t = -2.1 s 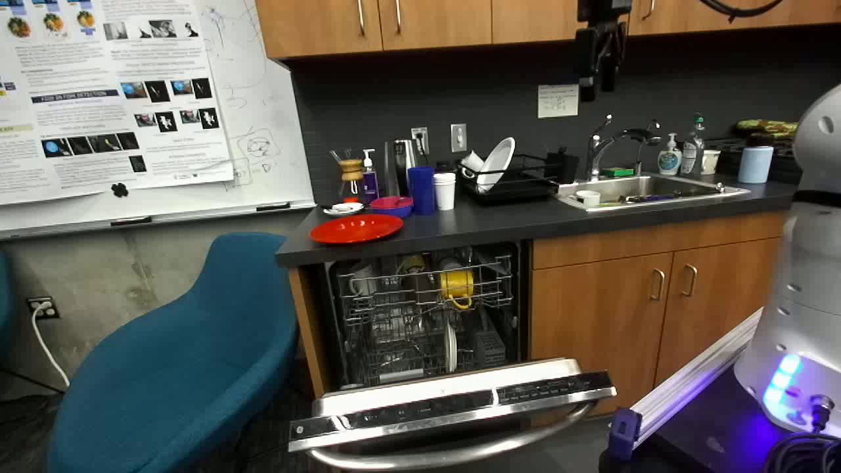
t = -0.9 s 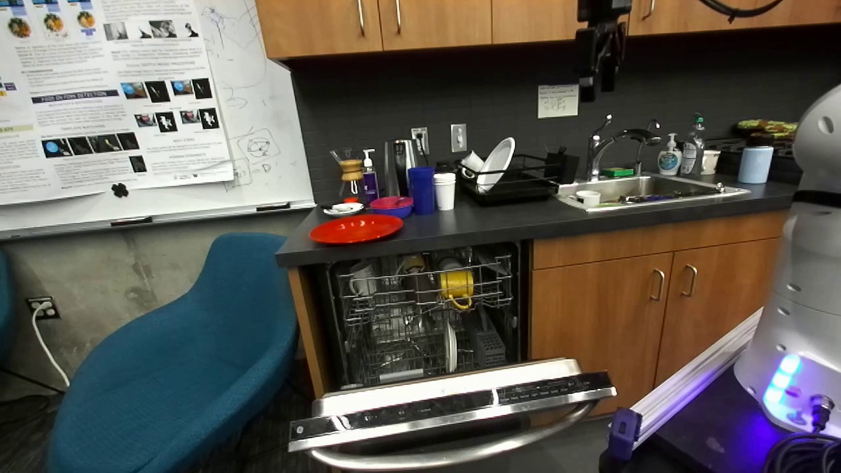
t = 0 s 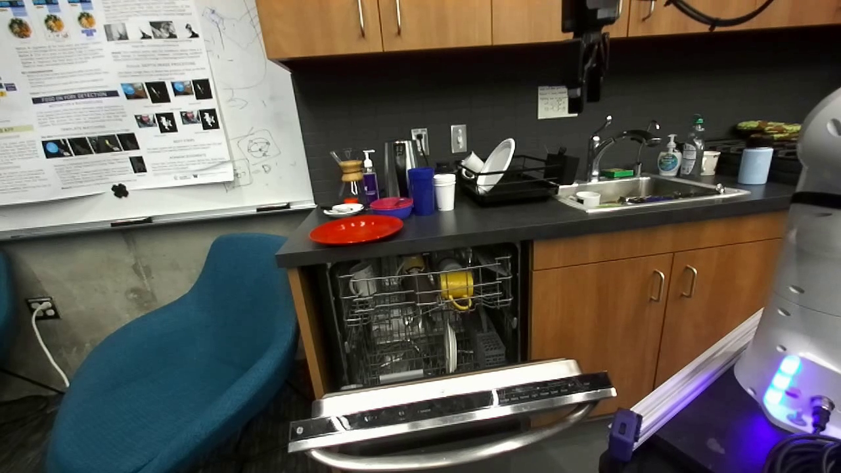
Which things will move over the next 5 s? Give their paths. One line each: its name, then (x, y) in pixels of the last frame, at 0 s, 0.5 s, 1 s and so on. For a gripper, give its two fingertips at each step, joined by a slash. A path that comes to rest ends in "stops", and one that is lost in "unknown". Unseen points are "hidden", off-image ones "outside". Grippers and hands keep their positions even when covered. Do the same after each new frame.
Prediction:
gripper: (590, 105)/(574, 115) (551, 146)/(536, 162) (547, 176)/(531, 192) (547, 204)/(529, 214) (547, 234)/(528, 241) (509, 235)/(490, 247) (483, 250)/(463, 269) (486, 254)/(466, 279) (480, 252)/(459, 285) (471, 265)/(451, 301) (438, 295)/(418, 330)

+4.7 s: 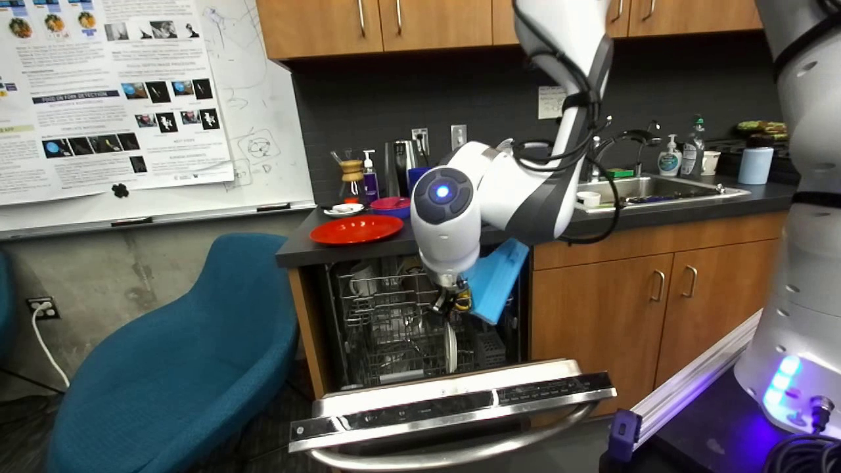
gripper: (464, 279)/(445, 315) (426, 295)/(405, 329) (416, 279)/(394, 310) (415, 268)/(393, 297) (423, 265)/(401, 292) (429, 271)/(408, 297) (434, 278)/(414, 304) (427, 279)/(408, 306) (421, 279)/(407, 308) (416, 273)/(404, 302) (415, 265)/(404, 293)

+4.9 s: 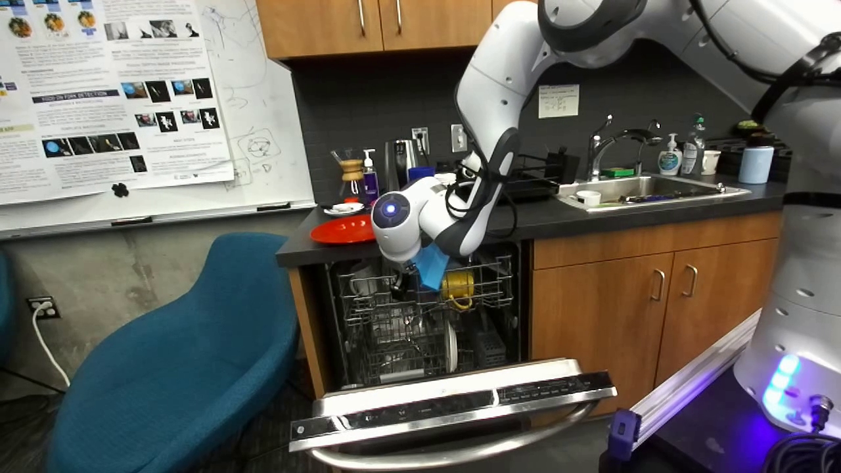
gripper: (415, 265)/(404, 294) (416, 268)/(404, 297) (416, 264)/(407, 293) (418, 263)/(410, 293) (432, 265)/(422, 293) (441, 267)/(428, 295) (430, 259)/(417, 287) stops

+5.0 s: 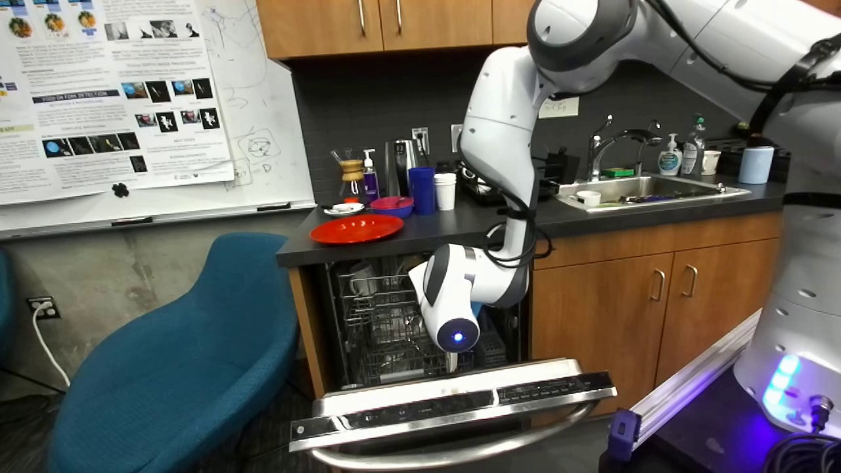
gripper: (431, 260)/(420, 290) (425, 262)/(415, 292) (421, 264)/(413, 294) (424, 260)/(419, 289) (433, 256)/(431, 284) (432, 254)/(430, 280) (433, 257)/(431, 283) (433, 257)/(431, 281) (432, 261)/(431, 270) stops

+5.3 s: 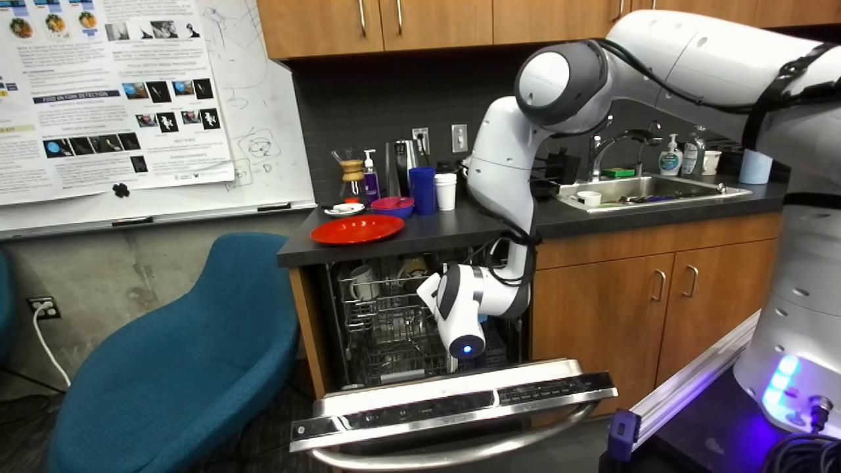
gripper: (436, 267)/(436, 270) (438, 269)/(437, 272) (438, 271)/(438, 274) (443, 275)/(443, 278) (447, 279)/(448, 281) (448, 281)/(449, 284) (449, 283)/(450, 286) (452, 284)/(453, 287) (455, 285)/(456, 288) (458, 285)/(459, 288) (463, 285)/(466, 292)

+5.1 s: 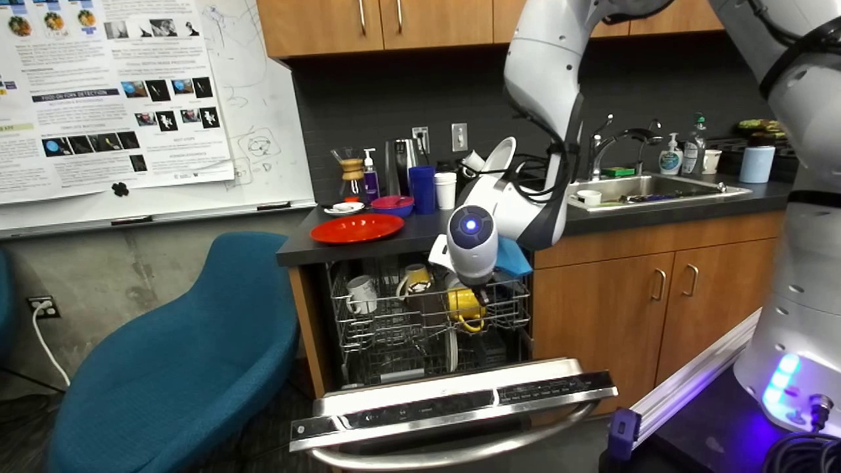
gripper: (472, 285)/(476, 294) (545, 291)/(567, 312) (583, 303)/(620, 319) (560, 278)/(591, 295) (536, 227)/(552, 246) (541, 192)/(549, 210) (537, 190)/(544, 208) (469, 149)/(468, 165) (425, 129)/(418, 144) (419, 115)/(410, 131) (402, 129)/(395, 146)

